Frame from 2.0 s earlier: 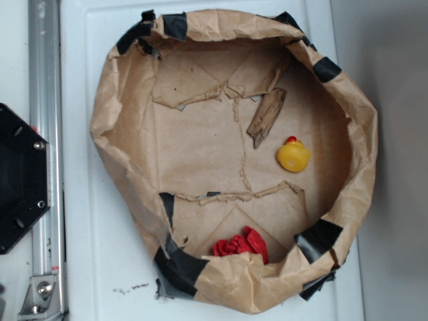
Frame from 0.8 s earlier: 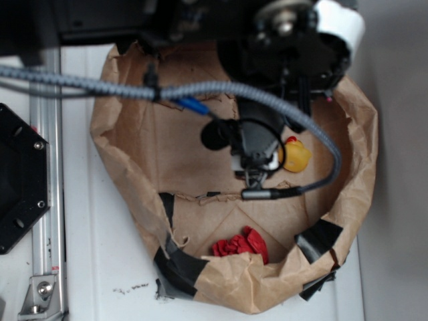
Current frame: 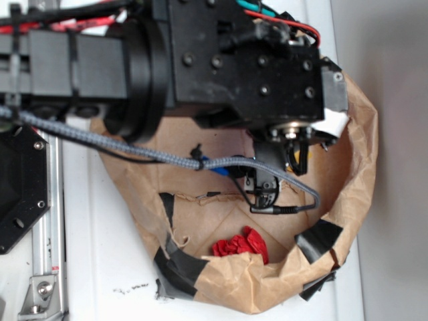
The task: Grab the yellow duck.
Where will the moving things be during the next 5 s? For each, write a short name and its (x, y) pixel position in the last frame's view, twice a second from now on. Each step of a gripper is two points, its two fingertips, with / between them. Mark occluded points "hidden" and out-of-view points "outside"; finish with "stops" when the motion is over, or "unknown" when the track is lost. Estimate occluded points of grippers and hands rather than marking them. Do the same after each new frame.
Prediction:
yellow rubber duck: (294, 155) (294, 155) (294, 155) hidden hidden hidden hidden hidden (191, 141) hidden hidden
crumpled red paper: (241, 247) (241, 247) (241, 247) (241, 247) (241, 247) (240, 246) (235, 238) (233, 238) stops
robot's right gripper: (279, 107)/(277, 173) (280, 107)/(278, 173) (288, 124)/(282, 186) (311, 145)/(300, 206) (324, 161)/(312, 221) (315, 169)/(303, 228) (295, 162)/(286, 218) (281, 147)/(274, 206) (247, 122)/(247, 187) (206, 125)/(205, 189) (204, 116)/(202, 180)

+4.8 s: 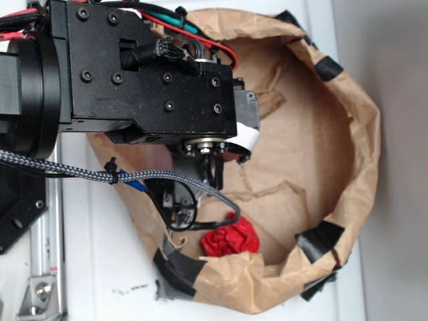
yellow rubber duck: hidden hidden (191, 141) (189, 143) (181, 154) (175, 157) (169, 159) (166, 160) (165, 161) (165, 164) (161, 171)
robot's right gripper: (199, 127)/(197, 191) (198, 95)/(197, 157) (182, 75)/(188, 138) (193, 79)/(204, 139) (213, 109)/(221, 165) (211, 139)/(214, 170) (204, 152)/(205, 168) (198, 147)/(199, 174) (192, 136)/(194, 191) (187, 145)/(186, 201) (178, 159)/(178, 200)

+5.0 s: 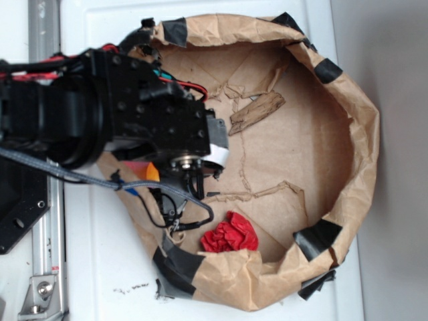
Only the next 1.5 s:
yellow rubber duck: (161, 171) (157, 173) (204, 181) hidden
robot's right gripper: (178, 159)/(178, 200) (176, 160)/(176, 198) (216, 159)/(216, 200) (280, 170)/(282, 223)

